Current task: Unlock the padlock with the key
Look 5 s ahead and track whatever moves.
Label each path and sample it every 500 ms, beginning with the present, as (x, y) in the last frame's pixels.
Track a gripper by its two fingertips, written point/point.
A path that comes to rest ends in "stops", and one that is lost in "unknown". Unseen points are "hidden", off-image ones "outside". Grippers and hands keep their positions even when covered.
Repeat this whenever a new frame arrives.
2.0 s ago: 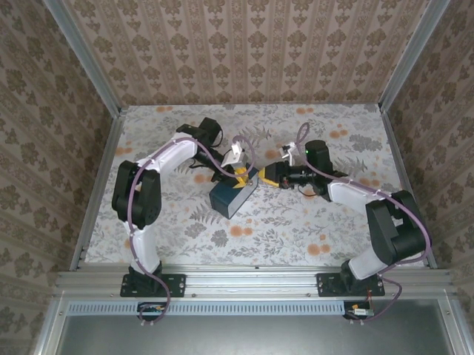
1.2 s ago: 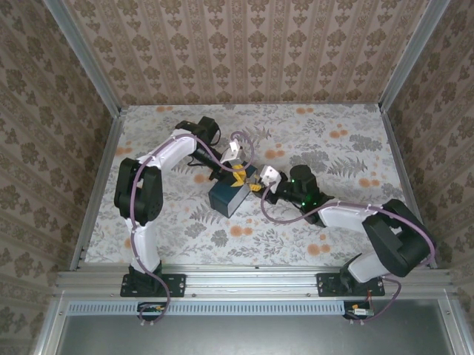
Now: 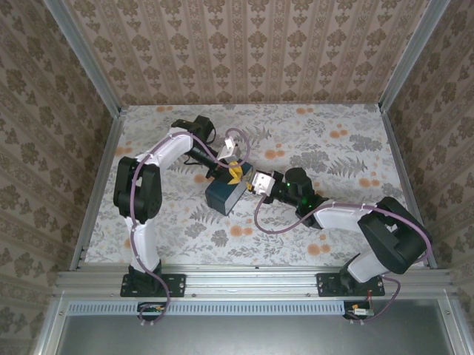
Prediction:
robot's left gripper: (241, 175)/(239, 180) (241, 176)/(239, 181) (239, 175)/(238, 180) (240, 176)/(238, 181) (242, 175)/(240, 180) (240, 174)/(238, 179) (244, 175)/(242, 181) (245, 175)/(243, 181) (244, 166)/(242, 174) (225, 142)/(237, 153) (185, 152)/(208, 149)
robot's right gripper: (247, 182)/(250, 175) (245, 180)/(246, 177) (244, 179)/(244, 178) (242, 179)/(242, 179) (243, 177)/(243, 177) (242, 176)/(242, 176) (247, 172)/(249, 175) (258, 172)/(262, 173) (256, 174)/(260, 174) (245, 190)/(251, 177) (239, 184)/(244, 169)

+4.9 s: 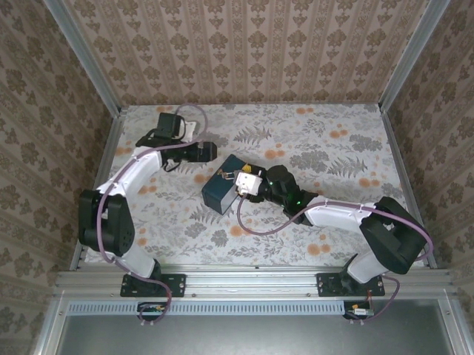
robot's left gripper: (192, 154)/(214, 153) (181, 154)/(204, 151) (187, 156)/(210, 154) (190, 157)/(214, 157) (192, 160)/(216, 160) (188, 157)/(212, 157) (188, 157)/(212, 157) (193, 160)/(216, 160) (193, 162)/(216, 162) (190, 173)/(213, 172) (192, 177)/(214, 174)
robot's right gripper: (239, 184)/(244, 169) (237, 181)/(240, 169) (235, 179)/(237, 169) (236, 176)/(237, 169) (238, 184)/(243, 170) (234, 182)/(236, 168) (235, 180)/(236, 171) (234, 174)/(236, 168) stops

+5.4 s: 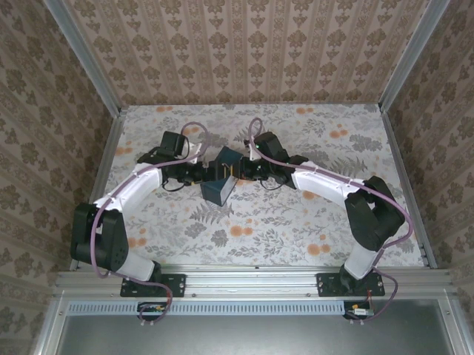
blue painted tin box: (222, 176) (227, 170) (227, 166) (227, 166) (226, 167) (223, 170) (221, 171) (226, 172) (240, 173) (238, 172) (227, 172)
small brass padlock: (229, 169) (232, 162) (233, 158) (233, 158) (231, 159) (227, 160) (226, 162) (230, 164) (242, 165) (244, 164) (234, 162)
silver keys on a ring: hidden hidden hidden hidden hidden hidden hidden hidden (244, 171) (245, 172) (232, 171)
robot's left gripper: (206, 179)/(225, 175) (217, 179)/(233, 174) (186, 159)/(206, 150) (197, 135)/(217, 127) (209, 143)/(229, 137) (207, 148)/(225, 140) (206, 148)/(225, 140) (204, 151)/(222, 143) (206, 156)/(225, 148) (208, 153)/(226, 146) (210, 150)/(227, 144)
robot's right gripper: (232, 171)/(235, 172) (236, 165)/(238, 166) (233, 161)/(235, 162) (233, 161)/(236, 163) (233, 159)/(236, 160) (229, 162)/(231, 164) (225, 163)/(227, 165) (232, 168)/(235, 168) (243, 164)/(246, 165) (245, 165)/(247, 166) (233, 162)/(235, 163)

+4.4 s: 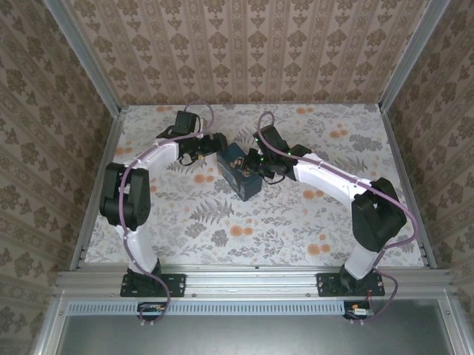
blue painted tin box: (239, 172) (228, 172) (220, 173) (220, 171) (231, 168) (245, 164) (251, 160) (256, 160) (261, 160) stops
small brass padlock: (245, 164) (236, 162) (228, 159) (227, 158) (236, 158) (251, 155) (260, 154) (281, 160) (301, 167) (308, 175) (301, 179)
silver keys on a ring: (247, 172) (234, 171) (223, 169) (219, 167) hidden (245, 164) (250, 161) hidden hidden (307, 185) (303, 190)
robot's left gripper: (208, 153)/(226, 146) (209, 150)/(227, 143) (213, 150)/(229, 144) (211, 158)/(226, 150) (213, 175)/(227, 161) (209, 165)/(225, 152) (211, 172)/(229, 164) (229, 178)/(247, 173) (218, 170)/(238, 164) (204, 155)/(228, 155) (226, 159)/(246, 156)
robot's right gripper: (246, 166)/(248, 167) (235, 162)/(237, 163) (227, 159)/(229, 160) (227, 157)/(229, 158) (240, 158)/(243, 160) (253, 155)/(255, 157) (259, 153)/(261, 154) (270, 151)/(272, 152) (289, 143)/(292, 145) (310, 170)/(315, 174) (282, 169)/(283, 169)

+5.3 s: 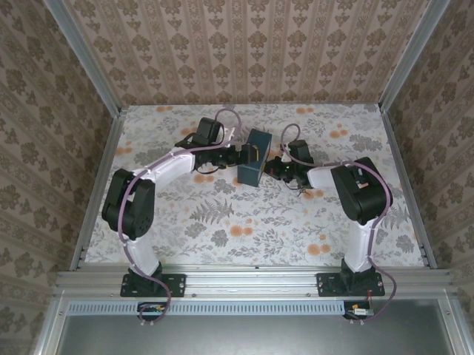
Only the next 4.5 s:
blue painted tin box: (255, 158) (236, 154) (239, 155) (248, 158) (234, 154) (225, 155) (228, 158) stops
robot's left gripper: (240, 162)/(257, 158) (221, 159)/(238, 152) (228, 157)/(248, 153) (238, 156)/(257, 152) (234, 151)/(251, 144) (217, 148)/(234, 141) (220, 158)/(239, 153) (170, 175)/(194, 172) (136, 175)/(161, 171) (145, 170)/(170, 170)
robot's right gripper: (263, 169)/(263, 169) (237, 161)/(237, 162) (246, 174)/(247, 175) (268, 178)/(270, 178) (248, 167)/(249, 167) (234, 170)/(235, 170) (262, 175)/(266, 176) (266, 164)/(288, 167) (313, 166)/(340, 166) (317, 166)/(343, 167)

